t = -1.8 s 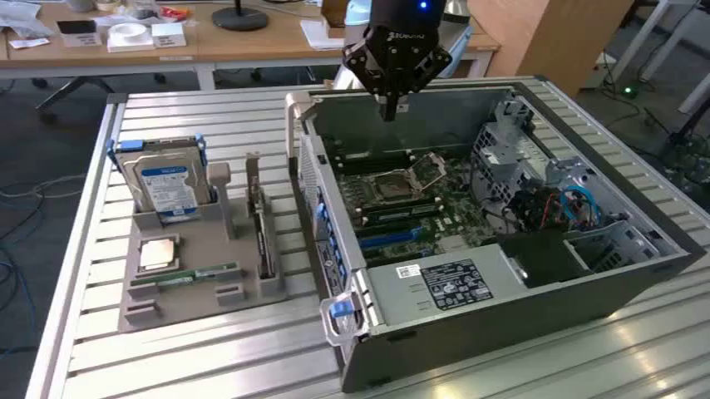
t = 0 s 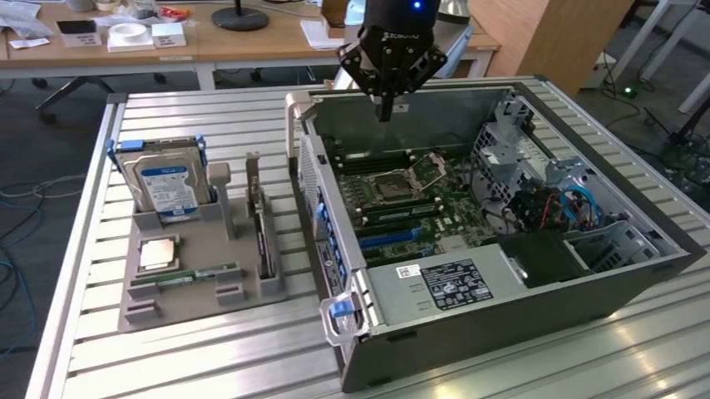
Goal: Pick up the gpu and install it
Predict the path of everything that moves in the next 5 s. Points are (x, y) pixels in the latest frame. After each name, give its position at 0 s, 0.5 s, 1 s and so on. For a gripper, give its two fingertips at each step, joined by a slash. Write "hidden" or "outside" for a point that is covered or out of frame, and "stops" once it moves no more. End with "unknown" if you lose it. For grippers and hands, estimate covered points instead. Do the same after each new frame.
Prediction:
gripper: (381, 117)/(380, 117) (377, 117)/(377, 117) (374, 118)/(374, 118) (372, 118)/(371, 118) (369, 118)/(369, 118) (367, 118)/(367, 118) (365, 118)/(364, 118) (362, 119)/(362, 119) (358, 119)/(358, 119) (353, 119)/(352, 119) (345, 120)/(345, 120)

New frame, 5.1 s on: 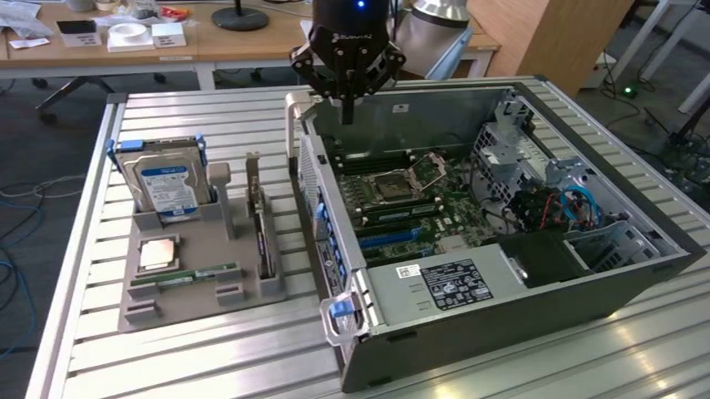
gripper: (344, 120)/(343, 120) (341, 120)/(340, 120) (340, 120)/(339, 120) (333, 121)/(333, 121) (326, 122)/(325, 122) (318, 122)/(318, 122) (309, 123)/(309, 123) (300, 124)/(299, 124) (291, 125)/(290, 125) (280, 126)/(279, 126) (267, 128)/(266, 128)

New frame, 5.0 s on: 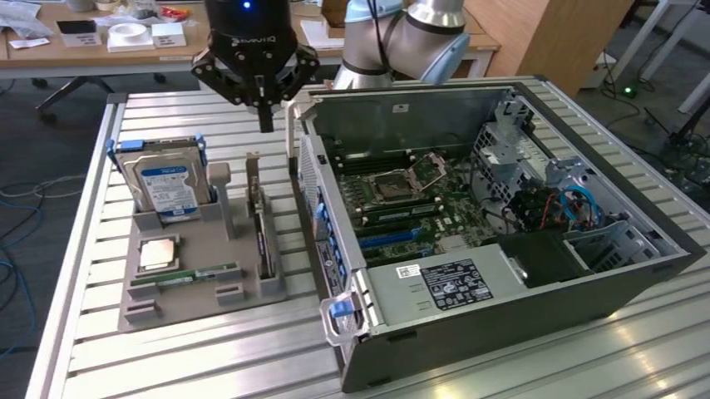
gripper: (267, 128)/(266, 128) (257, 129)/(257, 129) (251, 130)/(250, 130) (246, 131)/(245, 131) (243, 131)/(243, 131) (243, 131)/(243, 131) (243, 131)/(243, 131) (244, 135)/(243, 135) (244, 141)/(244, 141) (244, 145)/(243, 145) (243, 146)/(243, 146)

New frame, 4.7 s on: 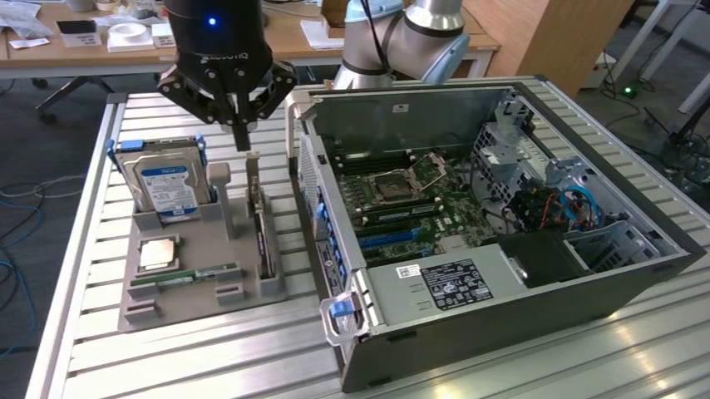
gripper: (244, 146)/(243, 146) (242, 147)/(242, 147) (242, 148)/(242, 148) (242, 148)/(242, 148) (242, 148)/(242, 148) (248, 148)/(236, 148) (256, 146)/(227, 149) (256, 148)/(228, 150) (257, 152)/(228, 154) stops

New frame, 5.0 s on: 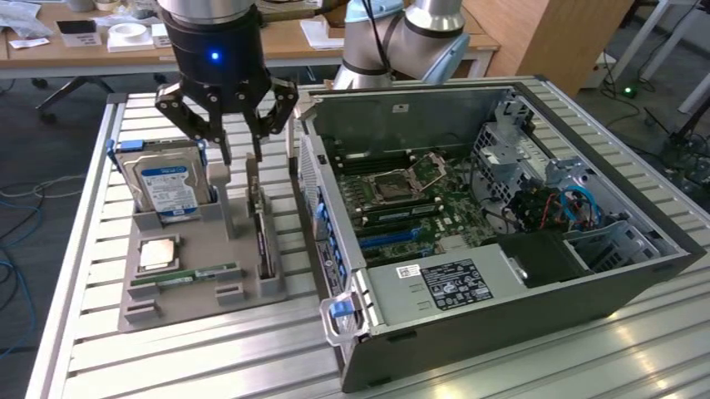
gripper: (257, 156)/(230, 158) (257, 159)/(230, 161) (258, 162)/(231, 164) (258, 164)/(232, 166) (258, 165)/(232, 167) (258, 167)/(232, 168) (256, 169)/(230, 171) (256, 173)/(230, 174) (256, 175)/(230, 176) (258, 177)/(232, 179) (259, 180)/(233, 182)

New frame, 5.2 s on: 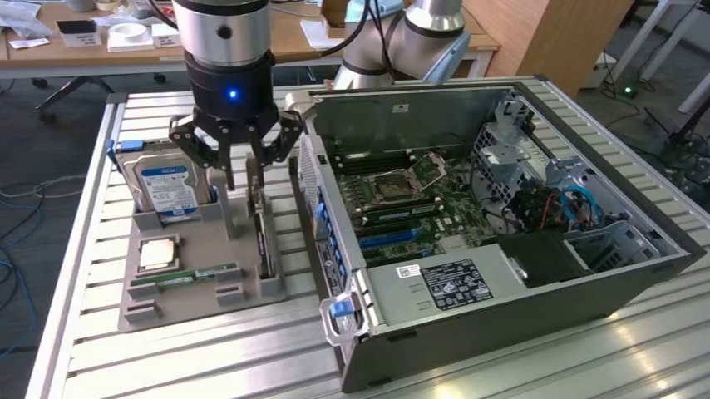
gripper: (259, 181)/(233, 183) (259, 182)/(233, 184) (260, 184)/(234, 186) (261, 188)/(236, 190) (262, 191)/(237, 194) (263, 195)/(239, 198) (264, 198)/(239, 201) (264, 200)/(240, 203) (264, 200)/(240, 203) (265, 202)/(241, 205) (265, 206)/(241, 209)

